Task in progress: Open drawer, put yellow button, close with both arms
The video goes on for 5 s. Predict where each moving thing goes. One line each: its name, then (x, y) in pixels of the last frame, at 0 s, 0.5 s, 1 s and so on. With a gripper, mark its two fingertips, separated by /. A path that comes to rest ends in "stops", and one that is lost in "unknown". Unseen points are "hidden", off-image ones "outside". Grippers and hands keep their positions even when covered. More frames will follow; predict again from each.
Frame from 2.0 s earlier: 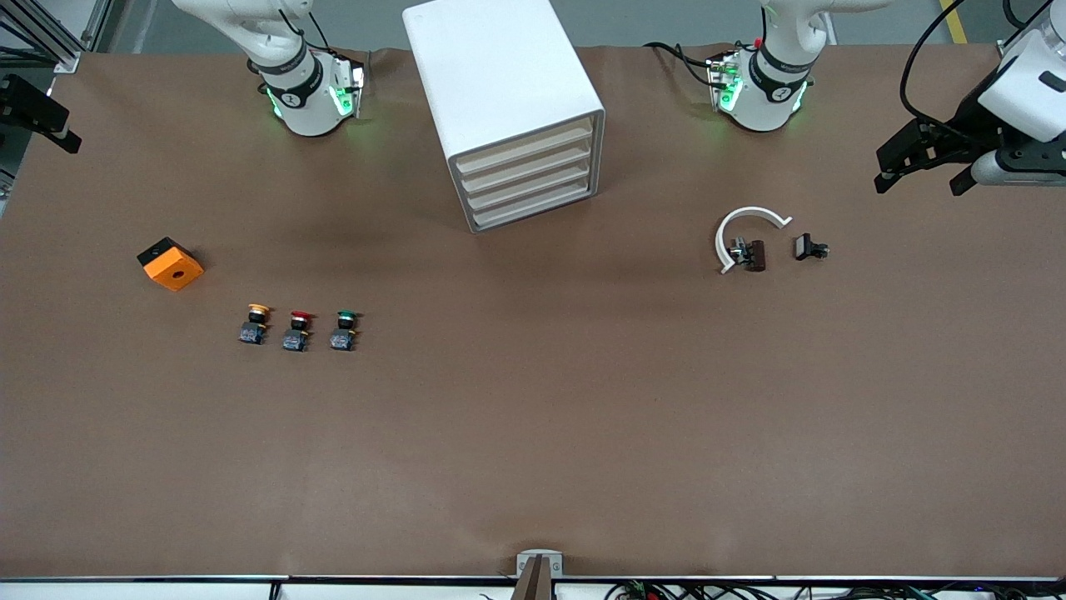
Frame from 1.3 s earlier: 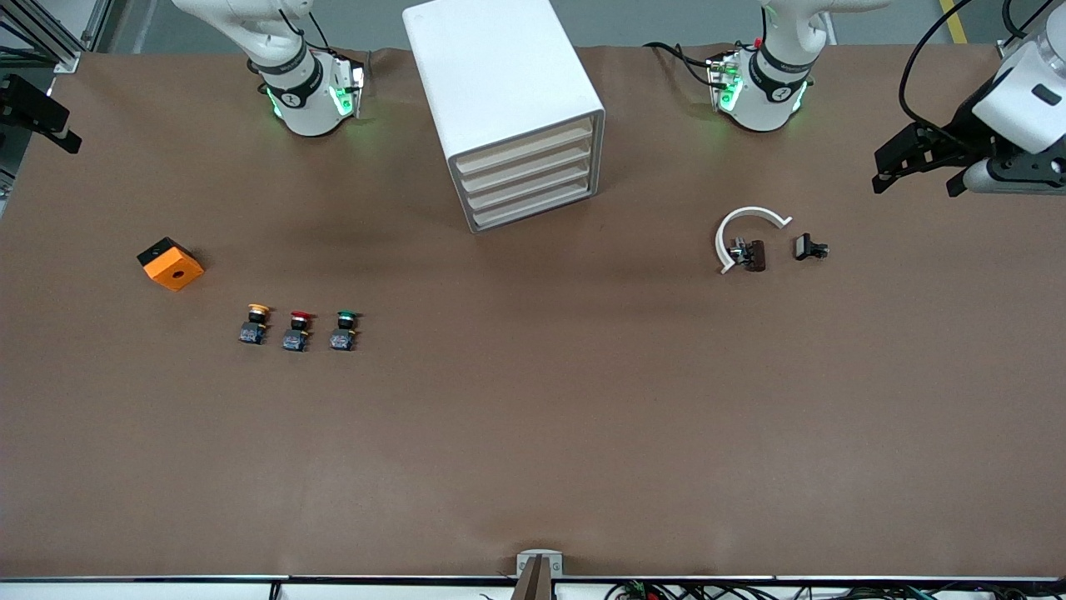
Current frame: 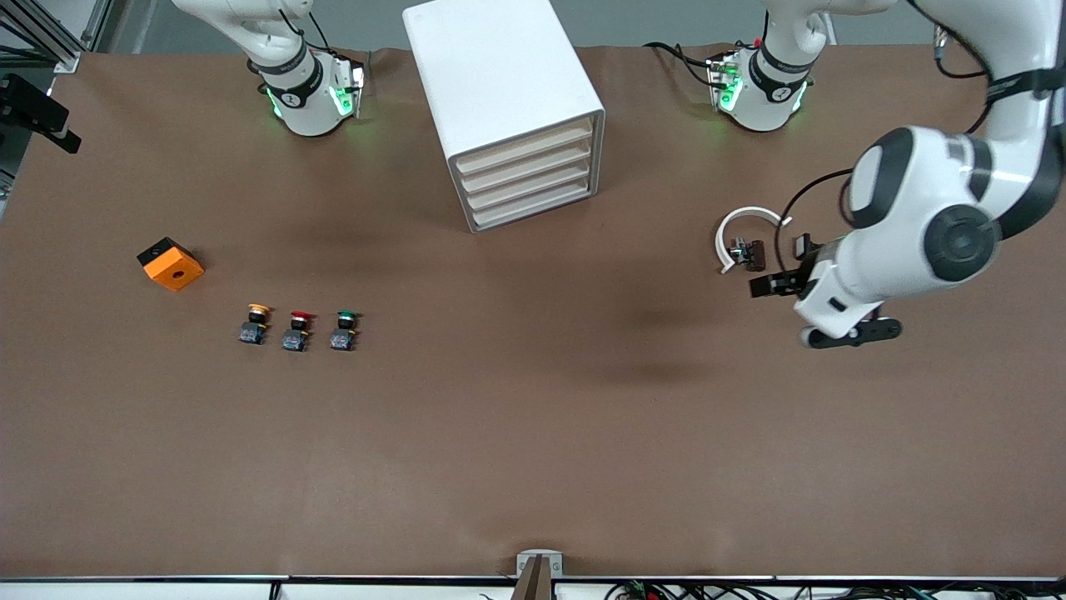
robot's left gripper: (760, 290)/(813, 283) (692, 291)/(737, 267) (652, 252)/(685, 214) (612, 213)/(629, 167) (587, 186)/(595, 148) (576, 149)/(584, 115) (576, 144)/(584, 110) (574, 141)/(580, 113) (572, 125)/(573, 121) (572, 128)/(573, 124) (581, 144)/(582, 141)
robot's right gripper: (3, 144)/(75, 147) (3, 143)/(75, 147) (3, 143)/(76, 146) (4, 143)/(76, 147) (4, 144)/(76, 147) (15, 154)/(85, 158) (66, 206)/(127, 209) (75, 235)/(133, 240) (136, 278)/(185, 285) (183, 310)/(226, 318) (215, 339)/(255, 347)

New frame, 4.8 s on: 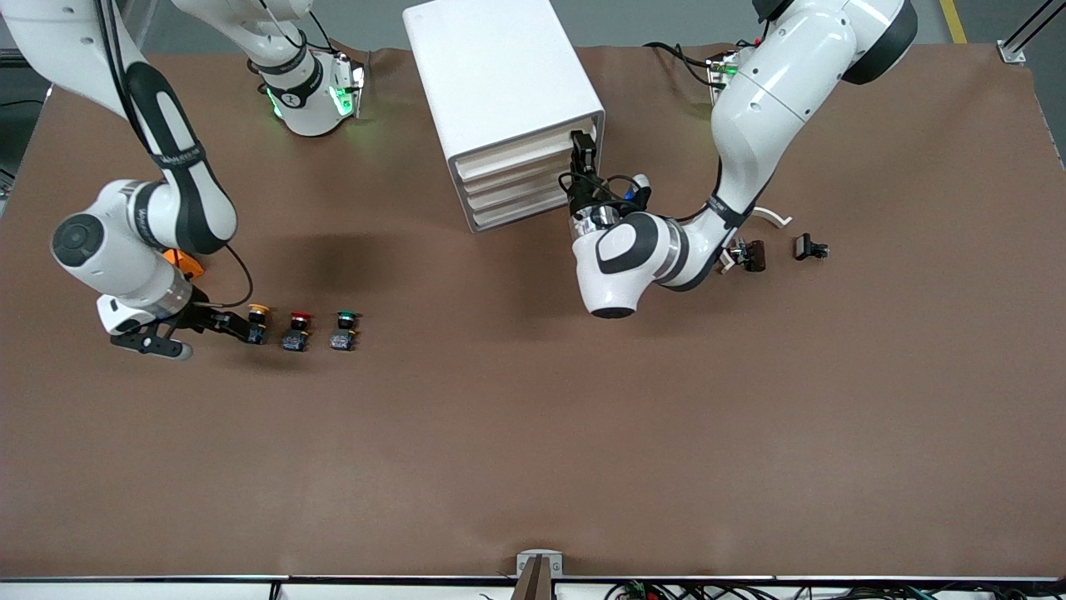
yellow push button: (255, 323) (255, 323) (255, 323) (250, 323) (256, 314) (296, 279) (388, 235) (479, 192) (528, 185) (543, 189) (548, 192)
white cabinet drawer: (511, 100) (521, 126) (530, 152) (534, 162) (537, 171) stops
robot's left gripper: (575, 132)/(575, 129) (594, 163)/(594, 160) (598, 174)/(599, 170) (603, 187)/(603, 184) (605, 195)/(606, 192) (605, 201)/(606, 197) (601, 223)/(604, 201) (598, 231)/(605, 200) (597, 225)/(613, 188) (612, 246)/(640, 205) (627, 272)/(665, 232)
robot's right gripper: (201, 329)/(243, 337) (222, 337)/(262, 345) (229, 328)/(268, 335) (238, 324)/(266, 330) (230, 322)/(248, 327) (296, 277)/(315, 289) (399, 228)/(415, 244) (484, 174)/(499, 192) (522, 184)/(538, 200) (538, 182)/(554, 196) (535, 175)/(563, 199)

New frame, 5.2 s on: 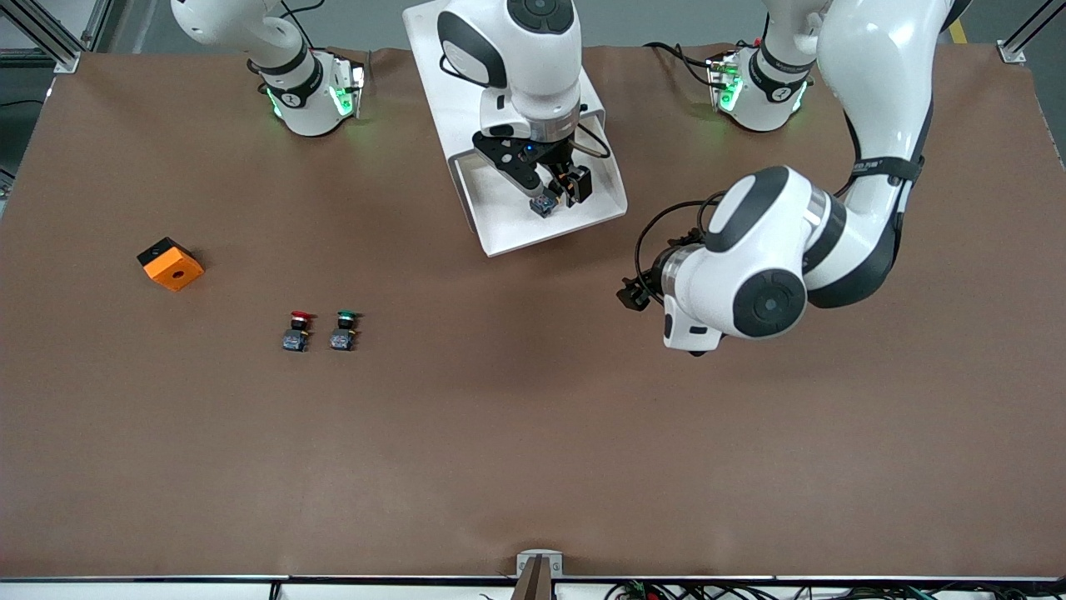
white cabinet drawer: (538, 178) (538, 178) (538, 178) (536, 175) (534, 171) (530, 157) (520, 128) (511, 100) stops
robot's left gripper: (628, 281)/(670, 246) (598, 286)/(645, 259) (559, 277)/(606, 258) (546, 254)/(594, 239) (540, 245)/(587, 230) (530, 230)/(575, 212) (518, 204)/(560, 183) (508, 185)/(548, 161) (504, 179)/(544, 154) (502, 185)/(542, 160) (557, 229)/(600, 201)
robot's right gripper: (533, 171)/(571, 201) (477, 205)/(520, 235) (298, 233)/(356, 252) (143, 233)/(205, 242) (69, 211)/(134, 214) (55, 205)/(120, 208) (33, 203)/(99, 205) (14, 199)/(83, 202) outside/(69, 200) outside/(68, 172) (15, 160)/(85, 162)

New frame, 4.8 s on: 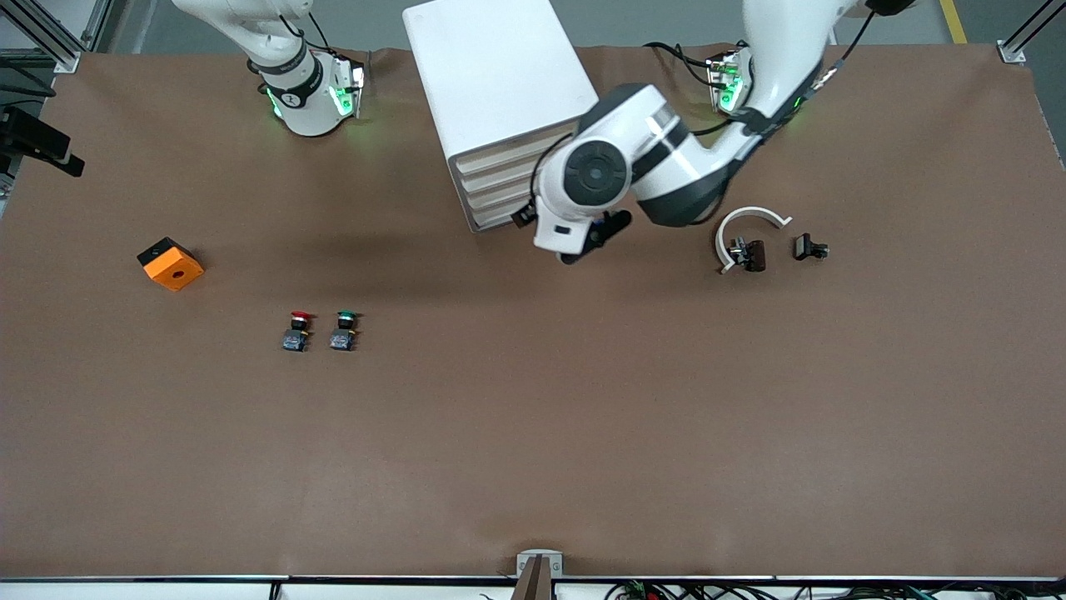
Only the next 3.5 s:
robot's left gripper: (526, 210)/(567, 182) (613, 227)/(664, 204) (728, 200)/(789, 189) (840, 141)/(908, 139) (885, 165)/(948, 163) (886, 194)/(948, 192) (911, 190)/(978, 188) (916, 200)/(985, 199)
robot's right gripper: (9, 166)/(79, 170) (20, 155)/(89, 156) (23, 157)/(91, 158) (22, 157)/(90, 158) (33, 151)/(101, 151) stops

